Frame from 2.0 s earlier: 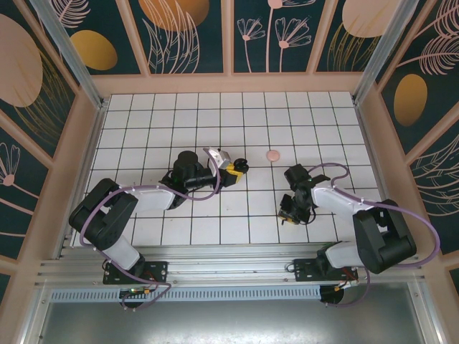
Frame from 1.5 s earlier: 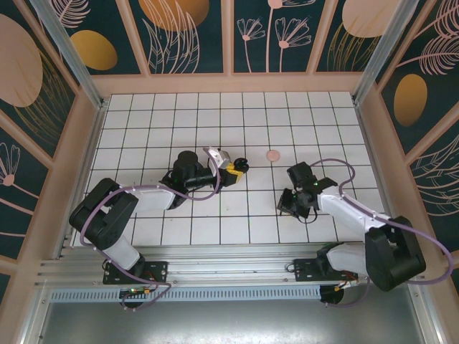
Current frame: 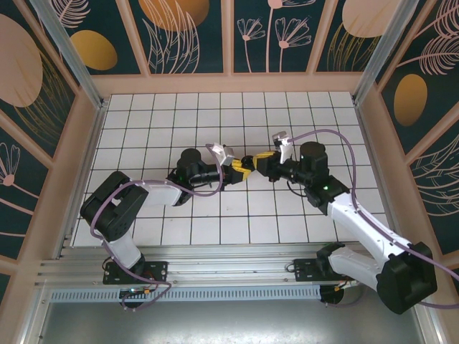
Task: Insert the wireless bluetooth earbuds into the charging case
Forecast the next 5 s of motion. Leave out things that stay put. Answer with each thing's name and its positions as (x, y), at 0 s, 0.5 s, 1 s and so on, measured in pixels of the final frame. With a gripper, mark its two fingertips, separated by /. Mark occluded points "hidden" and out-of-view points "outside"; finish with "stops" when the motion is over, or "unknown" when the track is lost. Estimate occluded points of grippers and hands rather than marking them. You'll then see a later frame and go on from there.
black charging case: (248, 163) (248, 164) (248, 164) (248, 163) (248, 164) (249, 164) (249, 163) (235, 158) (204, 153) (183, 156) (176, 157)
black earbud: (253, 161) (252, 161) (252, 160) (251, 160) (250, 162) (250, 163) (249, 162) (236, 157) (217, 151) hidden hidden
robot's left gripper: (248, 168)/(249, 171) (249, 169)/(250, 172) (249, 168)/(250, 171) (249, 168)/(250, 170) (250, 170)/(250, 172) (250, 170)/(251, 173) (249, 169)/(250, 172) (242, 167)/(243, 170) (204, 157)/(206, 158) (181, 160)/(183, 160) (177, 162)/(179, 162)
robot's right gripper: (254, 159)/(257, 157) (253, 158)/(256, 157) (253, 159)/(256, 157) (252, 159)/(255, 157) (251, 163)/(253, 160) (253, 166)/(255, 164) (254, 168)/(262, 160) (255, 162)/(264, 159) (233, 167)/(243, 166) (210, 171)/(218, 169) (205, 180)/(212, 177)

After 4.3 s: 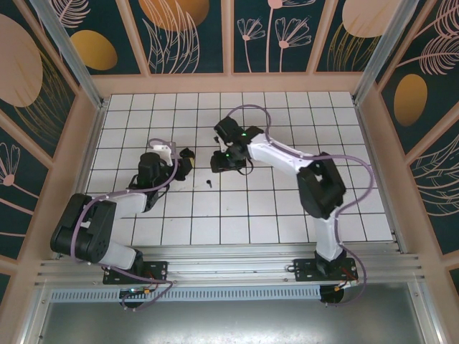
black charging case: (187, 155) (176, 157) (176, 158) (175, 158) (175, 158) (177, 158) (192, 157) (219, 157) (238, 162) (242, 164) (242, 165)
black earbud: (209, 183) (209, 183) (210, 183) (211, 184) (211, 184) (217, 187) (223, 188) hidden hidden hidden hidden
robot's left gripper: (188, 160)/(190, 160) (177, 162)/(180, 161) (177, 162)/(179, 162) (177, 162)/(179, 162) (176, 163)/(179, 163) (177, 163)/(180, 163) (193, 161)/(195, 162) (225, 163)/(227, 165) (239, 168)/(240, 171) stops
robot's right gripper: (216, 170)/(226, 168) (204, 177)/(212, 174) (207, 181)/(214, 179) (207, 182)/(213, 180) (208, 183)/(213, 181) (211, 183)/(214, 181) (232, 179)/(236, 178) (250, 165)/(254, 164) (251, 159)/(254, 156) (241, 157)/(244, 154) (238, 163)/(241, 159)

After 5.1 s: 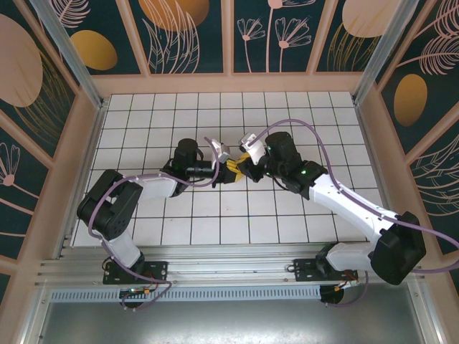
black charging case: (242, 165) (242, 164) (239, 167) (235, 169) (234, 170) (232, 172) (232, 172) (232, 172) (232, 172) (232, 172) (236, 173)
robot's left gripper: (243, 171)/(243, 173) (243, 170)/(244, 173) (237, 172)/(238, 175) (234, 174)/(235, 177) (230, 176)/(232, 179) (230, 176)/(231, 179) stops
robot's right gripper: (238, 163)/(241, 160) (239, 160)/(241, 157) (251, 156)/(253, 153) (252, 164)/(255, 162) (263, 198)/(267, 198) (266, 201)/(272, 201) (265, 199)/(274, 200) (266, 203)/(274, 204) (267, 204)/(273, 205) (268, 204)/(273, 205) (268, 181)/(272, 182)

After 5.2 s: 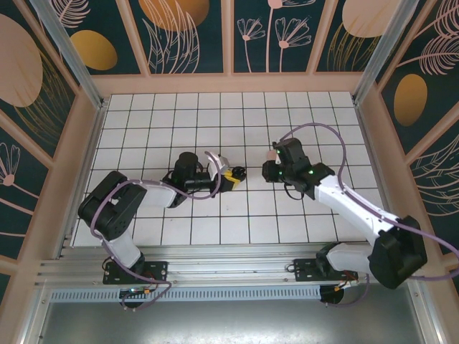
black charging case: (239, 173) (245, 171) (248, 171) (248, 171) (248, 170) (249, 169) (248, 170) (249, 173) (250, 171) (250, 167) (249, 164)
robot's left gripper: (237, 178)/(238, 181) (246, 175)/(247, 178) (247, 175)/(248, 178) (247, 176)/(248, 178) (248, 175)/(248, 178) (248, 174)/(249, 177) (248, 175)/(249, 178) (248, 177)/(248, 180) (248, 177)/(249, 180) (254, 162)/(256, 164) (253, 160)/(255, 160)
robot's right gripper: (266, 170)/(270, 170) (254, 160)/(258, 158) (246, 167)/(250, 165) (245, 169)/(249, 167) (244, 171)/(249, 168) (248, 163)/(258, 157) (248, 166)/(255, 162) (248, 169)/(253, 166) (255, 174)/(261, 171) (275, 163)/(284, 167) (280, 164)/(289, 169)

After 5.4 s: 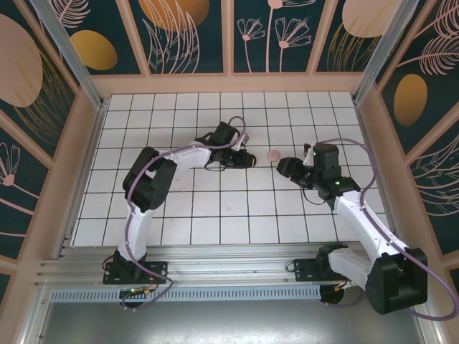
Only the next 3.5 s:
robot's left gripper: (248, 165)/(251, 165) (240, 163)/(249, 164) (217, 151)/(233, 153) (151, 139)/(177, 136) (120, 166)/(145, 158) (116, 166)/(142, 158) (115, 161)/(140, 153) (115, 161)/(140, 153)
robot's right gripper: (278, 166)/(288, 172) (278, 169)/(288, 175) (284, 164)/(296, 170) (305, 159)/(328, 167) (319, 160)/(343, 167) (314, 156)/(338, 161) (309, 154)/(332, 157) (308, 154)/(332, 157)

